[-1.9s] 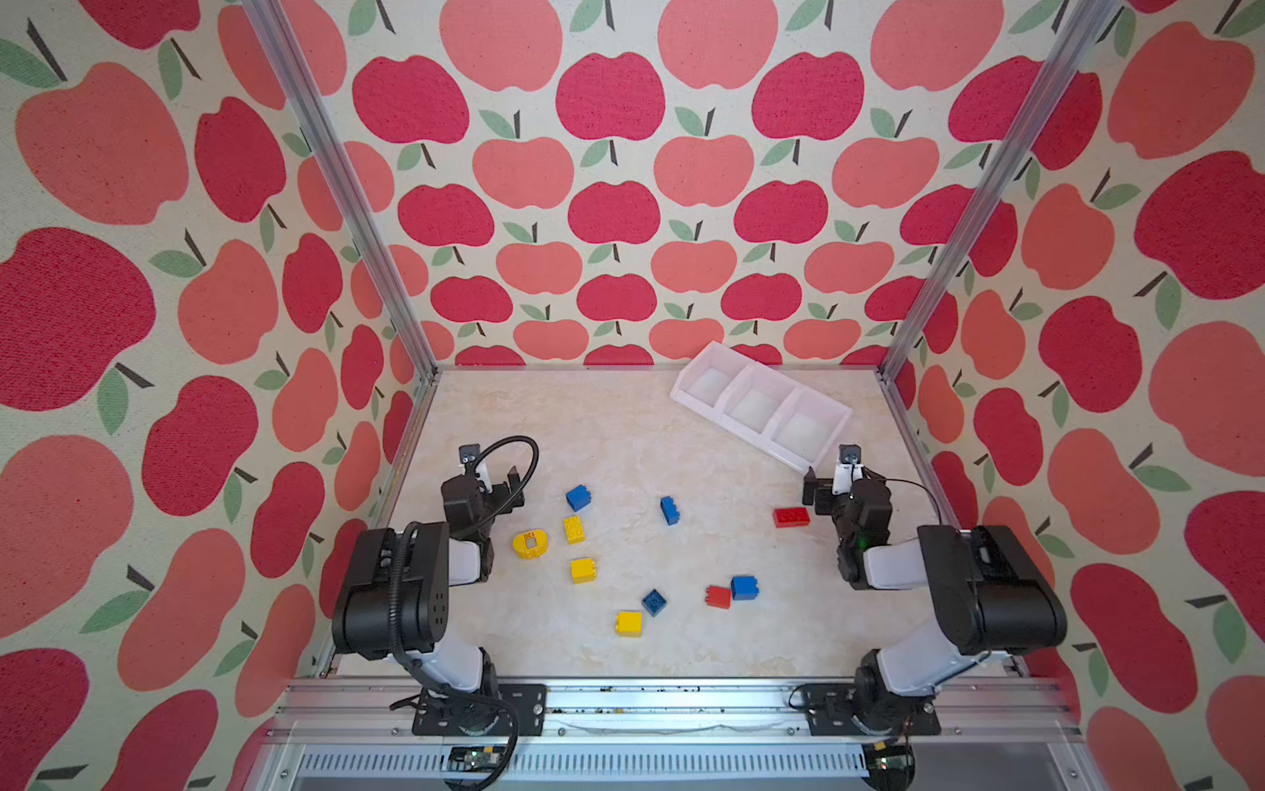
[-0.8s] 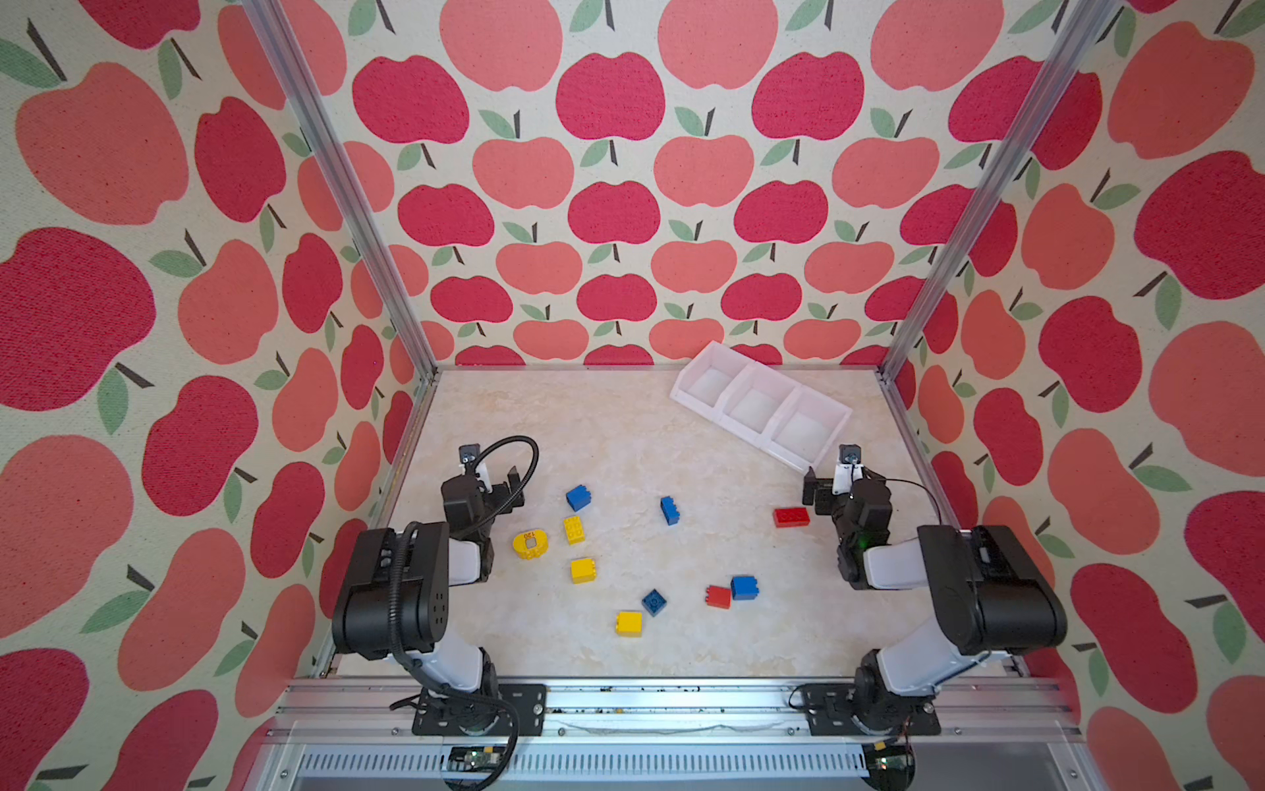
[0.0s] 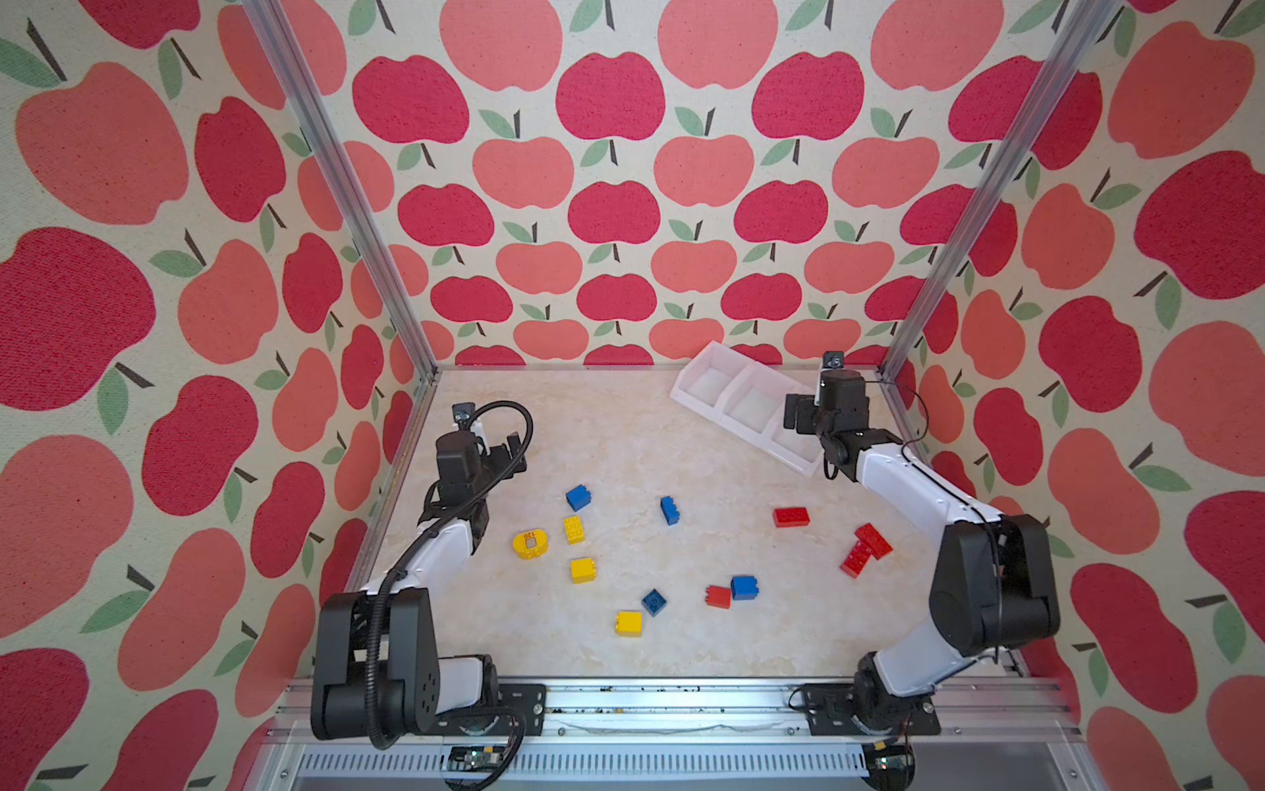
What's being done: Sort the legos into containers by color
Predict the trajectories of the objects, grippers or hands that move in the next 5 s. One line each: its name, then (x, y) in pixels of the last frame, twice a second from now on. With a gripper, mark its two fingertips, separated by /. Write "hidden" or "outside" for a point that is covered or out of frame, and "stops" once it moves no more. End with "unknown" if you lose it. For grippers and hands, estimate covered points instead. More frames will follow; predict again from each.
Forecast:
white three-compartment tray: (761, 407) (761, 407) (754, 409) (747, 411) (712, 413) (676, 423) (666, 428) stops
right gripper: (789, 401)/(818, 401) (775, 395)/(773, 421) (771, 397)/(769, 419) (768, 399)/(766, 416) (731, 403)/(729, 419) (694, 413)/(694, 429) (682, 419)/(682, 434) (678, 419)/(678, 435) (675, 418)/(675, 444) (704, 410)/(699, 440) (779, 446)/(774, 478)

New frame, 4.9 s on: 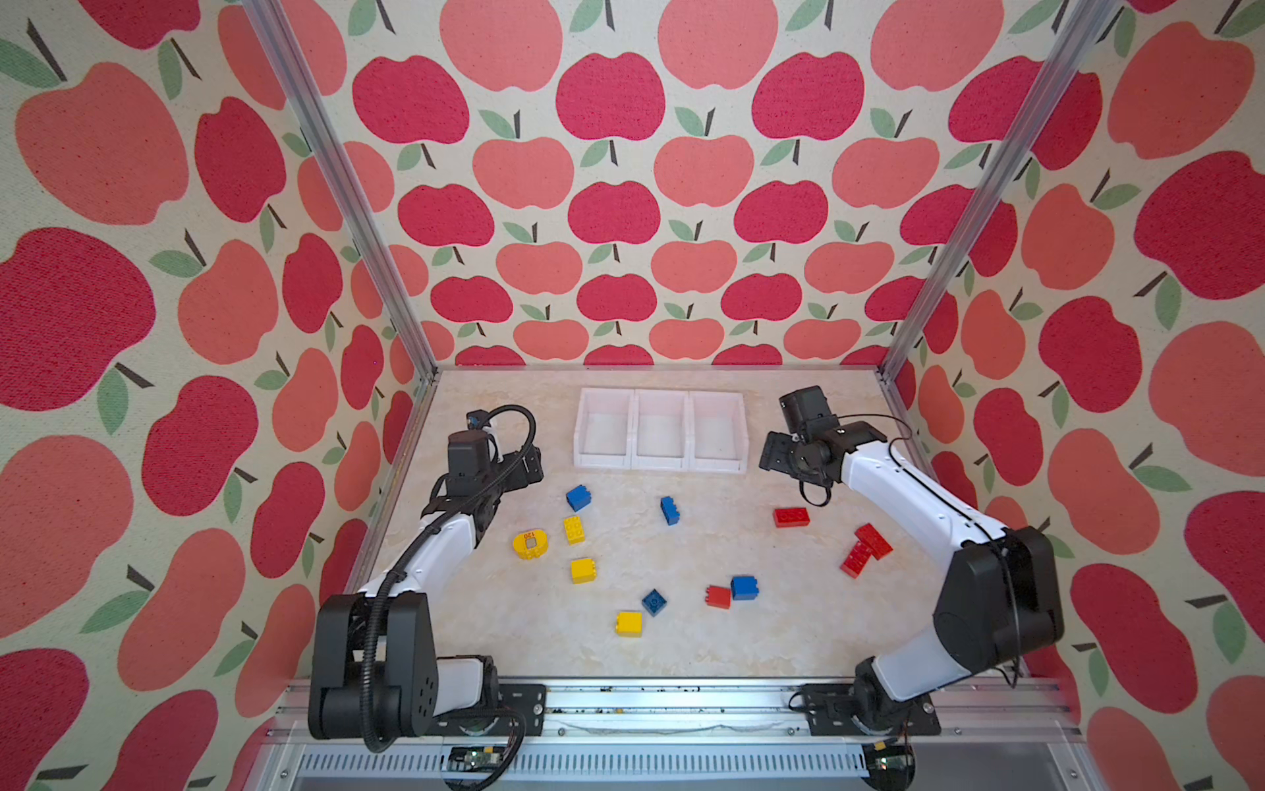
long red lego brick: (856, 560) (856, 560) (856, 560) (855, 560) (850, 556) (797, 504) (745, 452) (722, 434) stops
left gripper: (508, 445)/(538, 451) (509, 445)/(539, 451) (510, 445)/(540, 451) (510, 445)/(540, 451) (510, 445)/(540, 451) (514, 451)/(540, 461) (518, 456)/(541, 471) (520, 459)/(542, 475) (517, 458)/(539, 474) (502, 455)/(523, 476) (474, 461)/(493, 487)
right gripper: (771, 435)/(761, 467) (812, 492)/(826, 521) (841, 537)/(873, 564) (841, 546)/(869, 568) (840, 544)/(862, 560) (787, 497)/(808, 506) (733, 450)/(755, 453) (710, 434)/(732, 434) (708, 437)/(733, 437) (706, 429)/(721, 443) (707, 423)/(706, 453)

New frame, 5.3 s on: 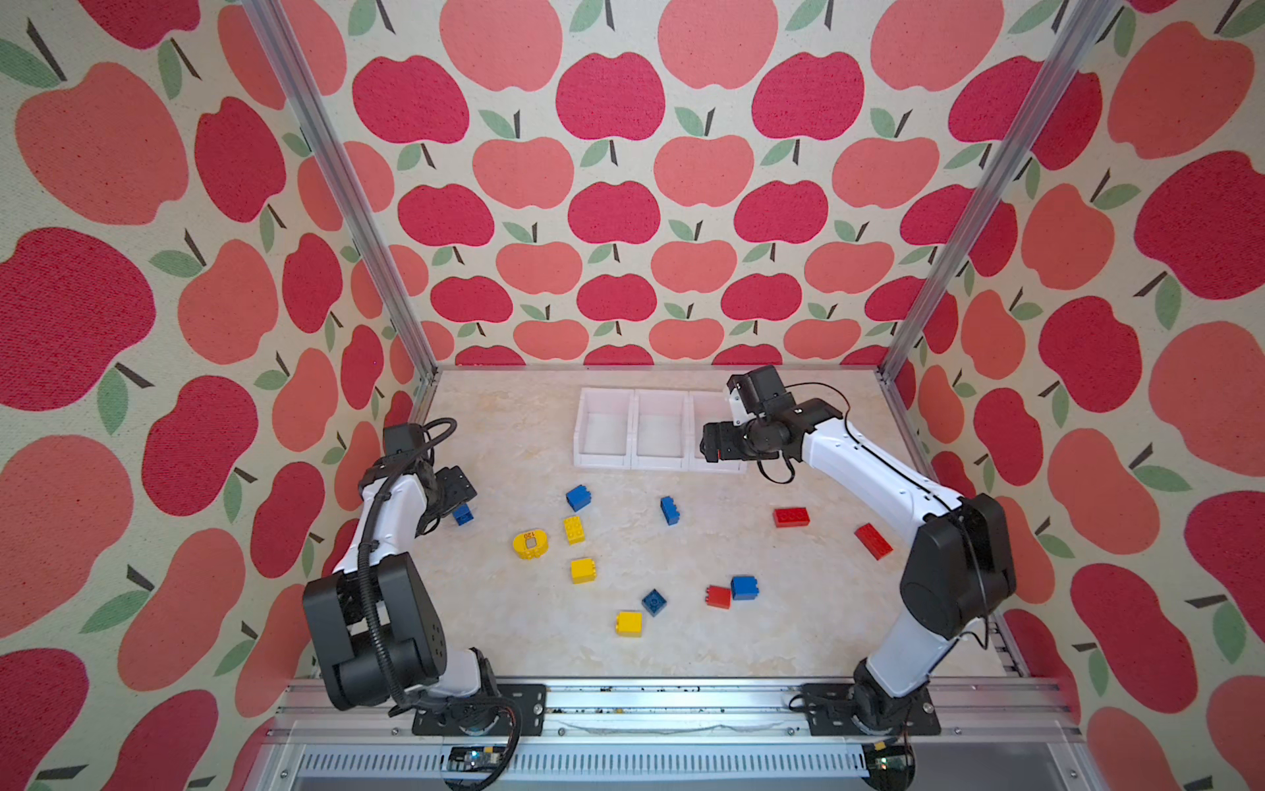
blue lego brick: (462, 514) (462, 514) (462, 514) (463, 513) (468, 508) (474, 504) hidden hidden hidden (609, 431) (609, 431)
left gripper: (455, 471)/(474, 496) (460, 474)/(478, 500) (458, 475)/(477, 502) (457, 486)/(474, 508) (461, 492)/(477, 506) (480, 481)/(495, 496) (521, 450)/(531, 467) (577, 418)/(581, 435) (612, 413)/(614, 433) (615, 407)/(615, 434) (602, 409)/(605, 439)
right gripper: (708, 427)/(706, 459) (710, 425)/(708, 457) (713, 428)/(711, 461) (717, 435)/(714, 467) (723, 437)/(719, 472) (729, 444)/(725, 480) (734, 453)/(731, 488) (746, 460)/(742, 494) (759, 461)/(753, 496) (765, 462)/(759, 498) (773, 469)/(769, 503)

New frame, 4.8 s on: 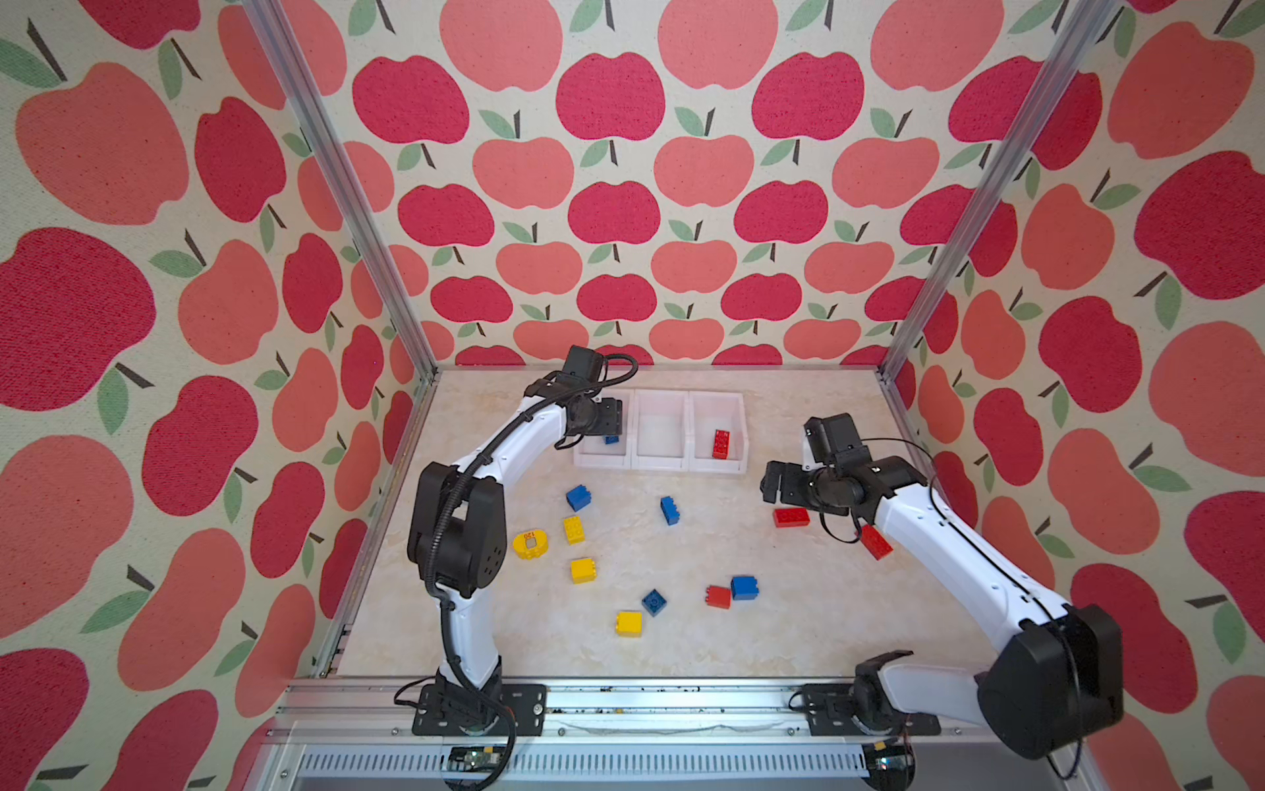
long red lego brick: (791, 516) (791, 516) (791, 516) (791, 516) (789, 516) (774, 478) hidden (720, 417) stops
left gripper: (615, 403)/(615, 433) (584, 418)/(591, 449) (569, 426)/(579, 457) (567, 429)/(577, 461) (567, 429)/(577, 461) (567, 434)/(579, 466) (567, 438)/(577, 470) (566, 443)/(578, 475) (568, 447)/(580, 478) (573, 456)/(583, 488) (579, 467)/(586, 499)
right gripper: (771, 465)/(765, 500) (776, 475)/(775, 507) (775, 482)/(776, 514) (769, 492)/(771, 520) (774, 501)/(776, 520) (762, 464)/(764, 482) (726, 420)/(729, 438) (704, 400)/(709, 421) (694, 395)/(700, 423) (694, 411)/(700, 441) (698, 430)/(704, 462)

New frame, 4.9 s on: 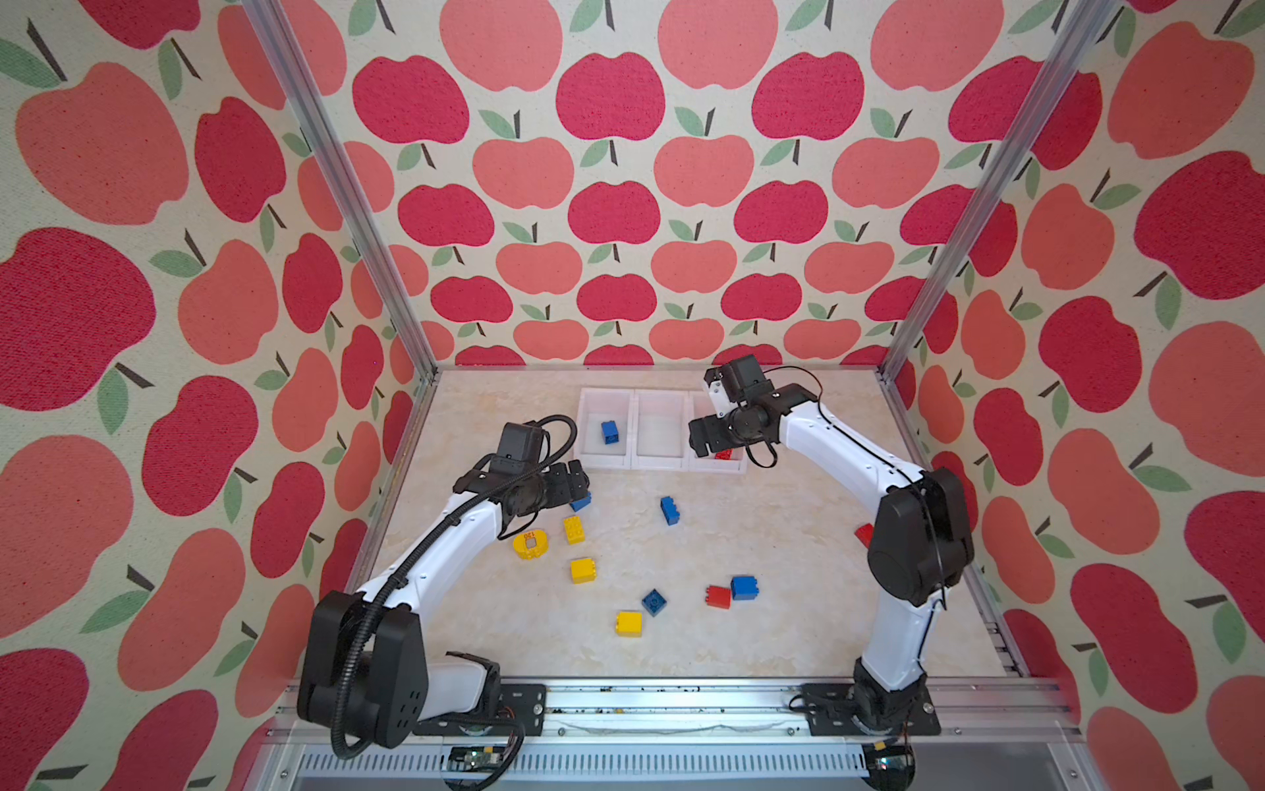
yellow lego brick: (573, 530) (573, 530) (573, 530) (574, 530) (579, 528) (585, 524) hidden hidden (660, 445) stops
left gripper: (577, 463)/(585, 494) (585, 479)/(590, 512) (577, 505)/(592, 522) (562, 531)/(589, 524) (569, 530)/(591, 524) (575, 526)/(597, 520) (617, 476)/(637, 472) (645, 448)/(665, 444) stops
right gripper: (694, 423)/(700, 455) (710, 448)/(716, 481) (723, 463)/(728, 496) (728, 463)/(732, 496) (731, 463)/(735, 497) (735, 465)/(737, 498) (742, 471)/(743, 506) (749, 478)/(749, 514) (751, 477)/(751, 512) (753, 475)/(753, 512) (768, 475)/(768, 510)

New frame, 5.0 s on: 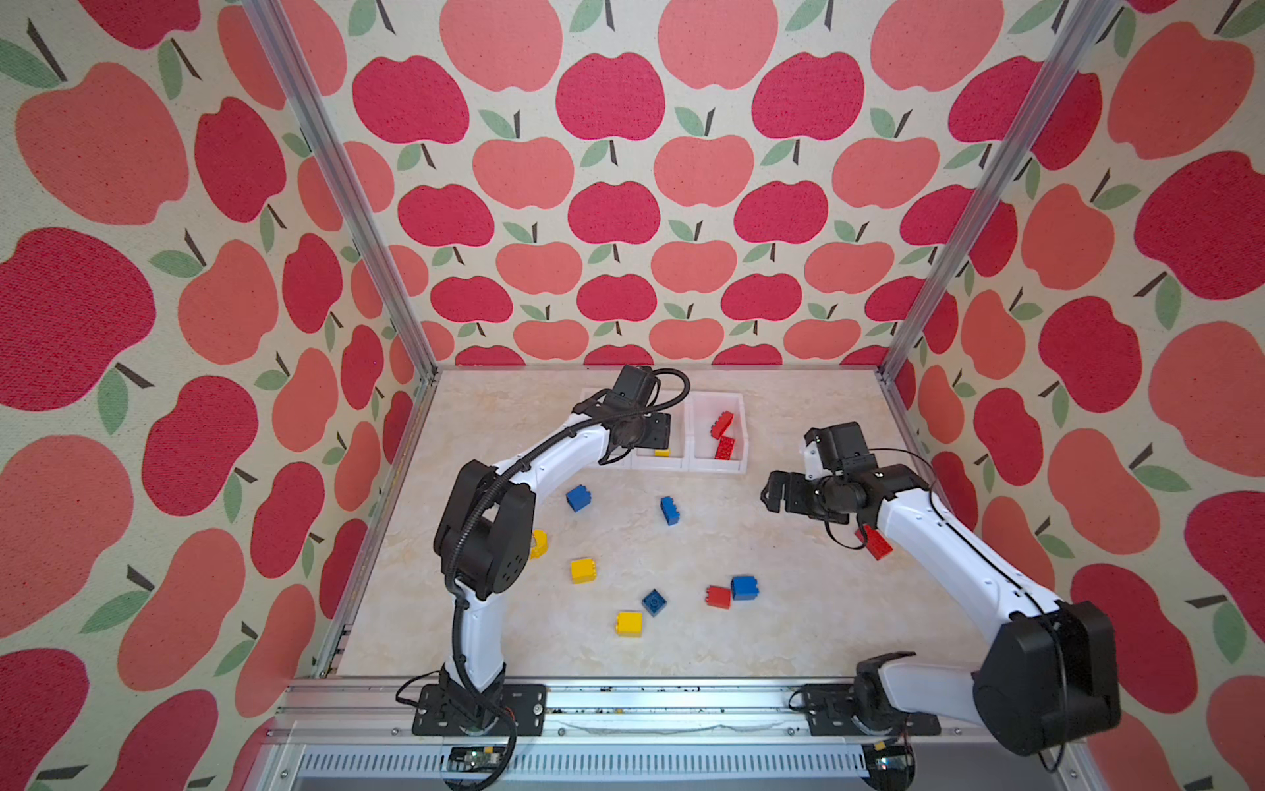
long red lego brick: (872, 540) (872, 540) (872, 540) (872, 540) (872, 540) (872, 540) (872, 540) (855, 528) (812, 483) (757, 439) (729, 418)
left gripper: (638, 449)/(666, 445) (626, 440)/(639, 459) (616, 436)/(619, 467) (608, 435)/(612, 467) (602, 433)/(609, 464) (601, 431)/(609, 463) (601, 431)/(609, 463) (596, 433)/(604, 464) (588, 446)/(596, 478) (582, 457)/(590, 490) (580, 460)/(588, 493)
right gripper: (769, 475)/(769, 510) (826, 483)/(816, 516) (865, 493)/(849, 522) (872, 499)/(855, 524) (873, 501)/(854, 523) (872, 513)/(856, 529) (874, 528)/(860, 540) (857, 516)/(844, 528) (814, 471)/(800, 483) (759, 427)/(747, 439) (731, 406)/(719, 418)

